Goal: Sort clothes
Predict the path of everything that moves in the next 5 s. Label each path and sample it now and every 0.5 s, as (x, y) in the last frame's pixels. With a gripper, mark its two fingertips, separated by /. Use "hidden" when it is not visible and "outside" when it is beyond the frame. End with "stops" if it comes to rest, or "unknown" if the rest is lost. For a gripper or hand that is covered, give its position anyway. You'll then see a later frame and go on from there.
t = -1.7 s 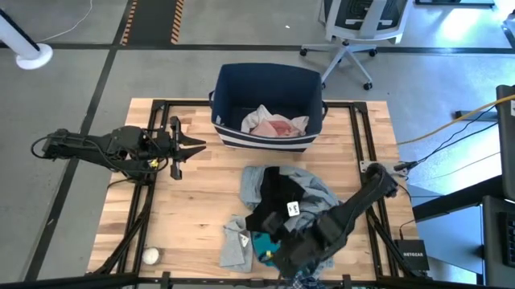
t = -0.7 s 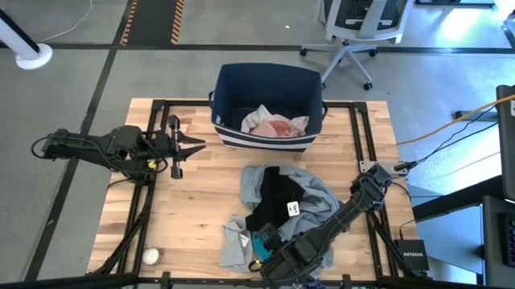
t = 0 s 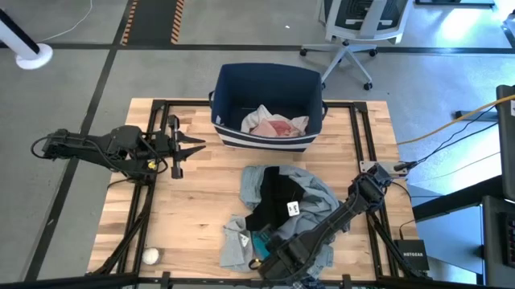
teal sock: (263, 246) (262, 230) (261, 214) (271, 148) (276, 115) hidden (275, 130) stops
robot's right gripper: (276, 253)/(272, 248) (272, 246)/(271, 244) (268, 210)/(268, 209) (276, 147)/(276, 146) (280, 115)/(280, 114) (277, 137)/(276, 126) (267, 202)/(263, 191) (266, 254)/(260, 244) (269, 256)/(264, 246) stops

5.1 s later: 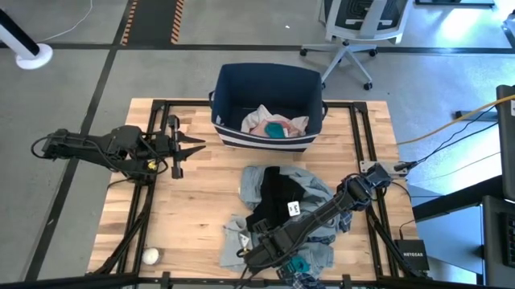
teal sock: (286, 259) (286, 258) (269, 239) (271, 186) (273, 134) (276, 117) (272, 123) stops
robot's right gripper: (272, 256)/(267, 247) (268, 249)/(268, 249) (264, 233)/(263, 232) (264, 193)/(264, 192) (271, 125)/(271, 124) (279, 93)/(279, 92) (274, 100)/(276, 96) (268, 115)/(271, 104) (255, 151)/(255, 138) (242, 204)/(235, 190) (242, 234)/(233, 221)

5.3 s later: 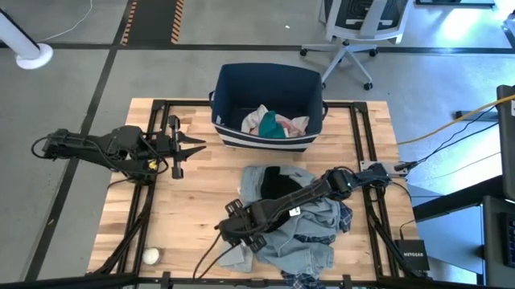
grey socks with tag: (237, 244) (235, 242) (234, 240) (233, 238) (240, 200) (249, 165) (258, 132) (269, 120) stops
robot's right gripper: (243, 236)/(235, 223) (239, 227)/(236, 222) (240, 222)/(240, 222) (238, 207)/(237, 207) (244, 180)/(243, 179) (259, 146)/(259, 145) (274, 102)/(274, 100) (286, 75)/(287, 72) (277, 102)/(280, 88) (269, 169)/(268, 154) (278, 208)/(272, 195)

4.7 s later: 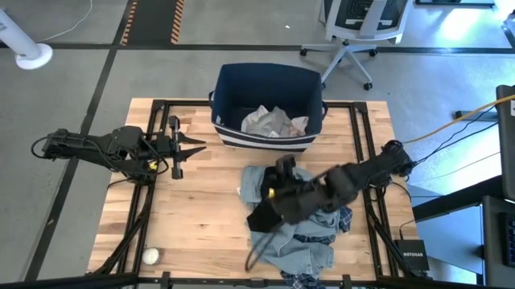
robot's right gripper: (273, 190)/(269, 176) (279, 216)/(273, 203) (279, 220)/(273, 207) (281, 227)/(273, 215) (283, 232)/(274, 222) (282, 223)/(273, 215) (282, 227)/(273, 218) (283, 225)/(274, 216) (280, 220)/(272, 211) (272, 217)/(265, 207) (275, 214)/(267, 205)

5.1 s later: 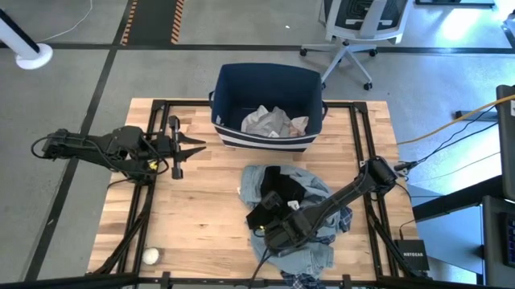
black socks with tag: (276, 199) (276, 197) (275, 196) (268, 183) (273, 153) (283, 120) (291, 108) (282, 114) (269, 124) stops
robot's right gripper: (278, 213)/(270, 204) (278, 205)/(273, 198) (272, 199)/(272, 199) (266, 178)/(266, 178) (277, 142)/(277, 141) (294, 101)/(294, 100) (289, 80)/(289, 79) (276, 98)/(281, 86) (282, 105)/(286, 91) (277, 150)/(278, 135) (286, 200)/(287, 185)

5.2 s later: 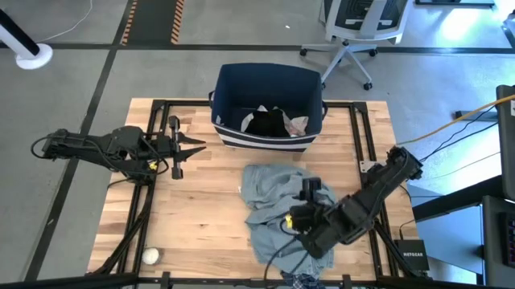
robot's right gripper: (292, 211)/(292, 197) (300, 230)/(299, 216) (296, 240)/(292, 228) (283, 226)/(280, 215) (275, 226)/(271, 215) (267, 236)/(265, 222) (284, 250)/(280, 236) (288, 242)/(281, 233) (275, 218)/(270, 210) (274, 210)/(269, 199) (275, 211)/(270, 201)

